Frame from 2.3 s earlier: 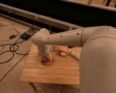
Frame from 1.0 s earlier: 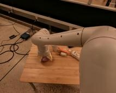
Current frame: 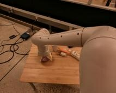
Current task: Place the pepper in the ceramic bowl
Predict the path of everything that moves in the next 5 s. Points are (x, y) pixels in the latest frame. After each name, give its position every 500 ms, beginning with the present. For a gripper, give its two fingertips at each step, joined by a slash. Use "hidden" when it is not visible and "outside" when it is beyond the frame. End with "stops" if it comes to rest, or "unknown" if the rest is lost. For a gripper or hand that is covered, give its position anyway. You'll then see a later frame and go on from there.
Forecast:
robot's right gripper: (40, 61)/(52, 60) (45, 61)/(56, 59) (53, 58)/(63, 54) (58, 57)/(67, 53) (60, 56)/(67, 52) (61, 55)/(67, 50) (61, 54)/(67, 50) (61, 54)/(67, 49) (63, 52)/(65, 51) (64, 51)/(65, 51) (64, 49)/(65, 48)

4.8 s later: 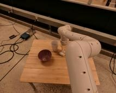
orange pepper: (67, 49) (64, 48) (58, 51) (52, 54) (49, 56) (47, 56) (47, 55) (48, 55) stops
robot's right gripper: (64, 49)/(65, 49) (62, 49)/(63, 48) (57, 50)/(57, 50) (51, 54)/(51, 53) (47, 55)/(48, 55) (45, 56)/(47, 55) (43, 58)/(50, 53) (43, 58)/(51, 52) (43, 58)/(50, 52) stops

